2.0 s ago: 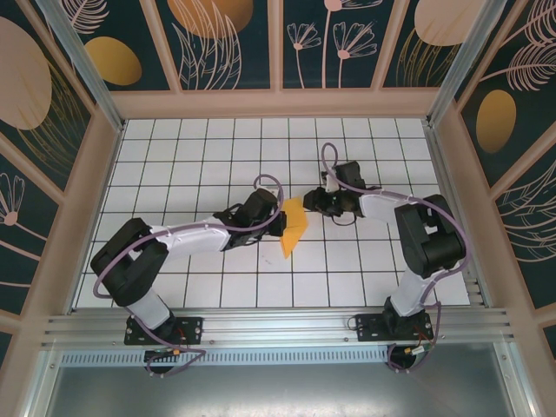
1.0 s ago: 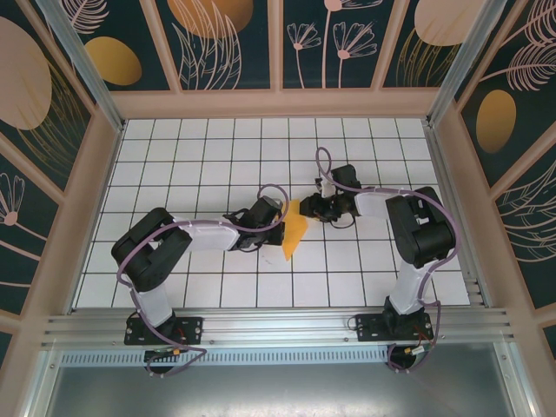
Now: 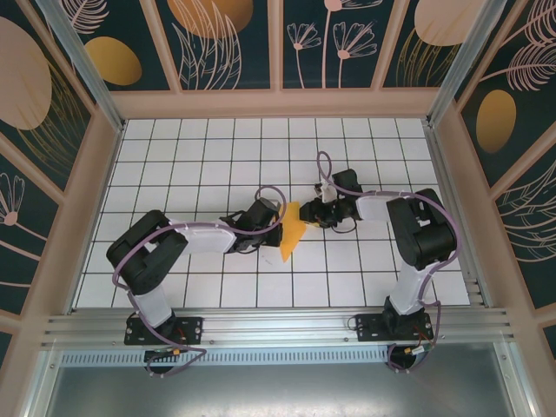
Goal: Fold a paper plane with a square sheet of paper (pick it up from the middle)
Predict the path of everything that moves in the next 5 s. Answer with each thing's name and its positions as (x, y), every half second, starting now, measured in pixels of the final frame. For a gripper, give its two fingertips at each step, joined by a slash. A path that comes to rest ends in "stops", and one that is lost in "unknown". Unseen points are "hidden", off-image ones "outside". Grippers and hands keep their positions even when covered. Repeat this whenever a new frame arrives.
robot's left gripper: (277, 233)/(279, 233) (273, 229)/(277, 229) (270, 227)/(272, 226) (270, 229)/(271, 229) (271, 229)/(271, 229) (262, 224)/(267, 224) (279, 232)/(289, 234) (280, 241)/(294, 245) (278, 239)/(285, 242) (282, 240)/(282, 240) (278, 243)/(279, 243)

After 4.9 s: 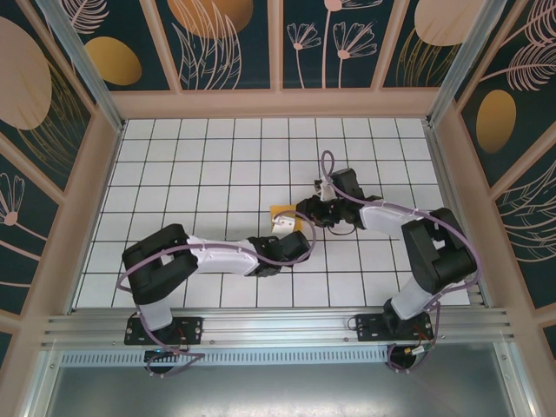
robot's left gripper: (281, 243)/(282, 243) (277, 240)/(277, 240) (277, 242)/(278, 242) (277, 243)/(278, 243) (275, 245)/(275, 245) (273, 245)/(274, 245) (271, 245)/(272, 244) (271, 245)/(271, 245) (271, 245)/(271, 245) (270, 245)/(272, 244) (263, 244)/(270, 242)
robot's right gripper: (294, 214)/(301, 217) (302, 214)/(307, 217) (294, 223)/(296, 224) (289, 228)/(291, 229) (291, 231)/(292, 232) (291, 231)/(292, 232) (291, 231)/(292, 232) (289, 228)/(291, 229) (275, 226)/(277, 226) stops

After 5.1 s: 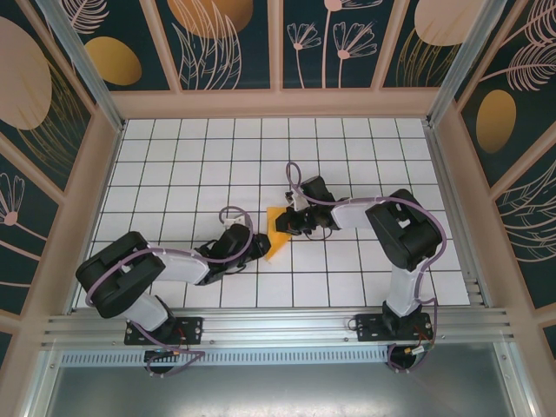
orange folded paper: (281, 228) (281, 228) (281, 228) (281, 228) (281, 229) (283, 230) (288, 231) (294, 232) (300, 231) stops
robot's left gripper: (261, 243)/(268, 241) (262, 235)/(267, 232) (267, 235)/(269, 234) (272, 235)/(272, 234) (274, 235)/(275, 235) (277, 238)/(277, 237) (279, 238)/(281, 237) (286, 239)/(288, 239) (291, 238)/(292, 238) (296, 237)/(297, 238) (300, 241)/(301, 241)
robot's right gripper: (275, 229)/(276, 229) (275, 229)/(276, 229) (275, 229)/(276, 230) (275, 229)/(277, 229) (281, 239)/(282, 239) (280, 248)/(282, 248) (281, 251)/(283, 251) (287, 250)/(293, 251) (309, 239)/(312, 241) (311, 245)/(313, 245) (313, 239)/(314, 240)

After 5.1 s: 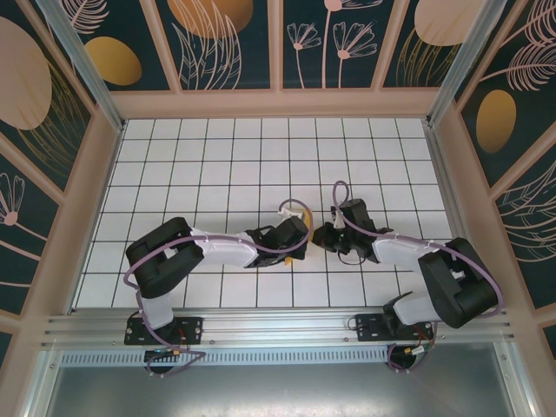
robot's left gripper: (300, 241)/(301, 241) (295, 245)/(295, 245) (289, 240)/(290, 239) (286, 235)/(286, 235) (282, 236)/(282, 236) (280, 238)/(280, 238) stops
robot's right gripper: (313, 239)/(314, 239) (310, 240)/(311, 240) (305, 235)/(306, 235) (304, 233)/(304, 233) (304, 232)/(304, 232) (303, 232)/(304, 232) (303, 232)/(304, 232) (302, 232)/(304, 232) (285, 245)/(285, 245) (280, 252)/(281, 252) (280, 254)/(281, 254)

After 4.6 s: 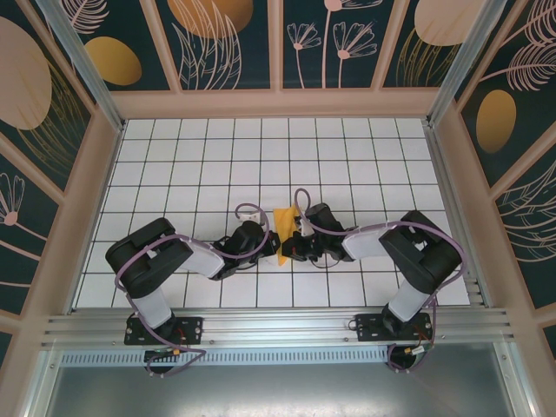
robot's right gripper: (281, 253)/(281, 253) (280, 254)/(281, 254) (280, 256)/(280, 256) (280, 259)/(280, 259) (278, 259)/(279, 259) (280, 260)/(281, 260) (284, 232)/(284, 232) (284, 238)/(285, 238) (285, 236)/(286, 237) (287, 229)/(287, 229) (288, 219)/(289, 219)

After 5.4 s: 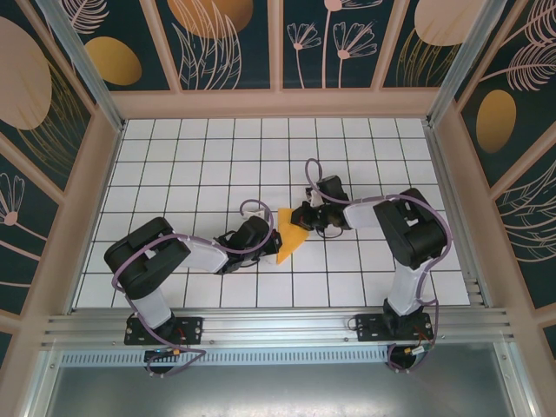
robot's right gripper: (291, 221)/(291, 222) (294, 212)/(295, 212) (295, 213)/(296, 213) (297, 207)/(298, 208) (302, 201)/(303, 201) (304, 200)/(305, 201) (289, 219)/(290, 219) (288, 220)/(289, 220) (288, 220)/(289, 220) (287, 220)/(288, 221) (286, 227)/(286, 228)

